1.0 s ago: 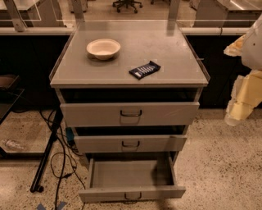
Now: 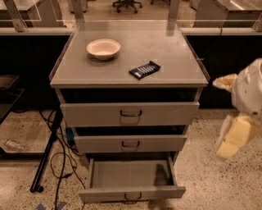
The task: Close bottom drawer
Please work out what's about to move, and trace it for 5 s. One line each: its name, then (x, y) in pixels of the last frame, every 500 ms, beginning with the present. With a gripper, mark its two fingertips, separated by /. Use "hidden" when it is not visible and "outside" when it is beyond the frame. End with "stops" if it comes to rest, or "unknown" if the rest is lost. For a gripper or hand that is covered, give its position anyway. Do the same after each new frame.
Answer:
white gripper with yellow fingers: (213, 83)/(220, 158) (191, 130)/(192, 170) (175, 163)/(177, 169) (176, 163)/(178, 169) (174, 161)/(175, 166) (169, 158)/(170, 162) (170, 151)/(171, 154) (170, 150)/(171, 154) (168, 152)/(169, 155) (163, 172)/(164, 175) (158, 192)/(160, 195)

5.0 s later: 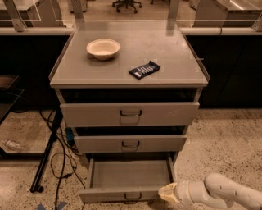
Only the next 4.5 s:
grey drawer with black handle: (132, 180) (132, 180) (132, 180) (132, 180) (132, 180) (132, 180) (132, 180) (132, 176) (131, 163) (130, 159)
white gripper with yellow fingers: (158, 192)/(160, 195) (155, 195)/(156, 198) (154, 196)/(155, 199) (150, 200)/(151, 204) (147, 204)/(149, 208) (147, 204)/(148, 208) (147, 199)/(147, 205) (147, 188)/(145, 201) (149, 171)/(145, 194) (148, 164)/(145, 180)

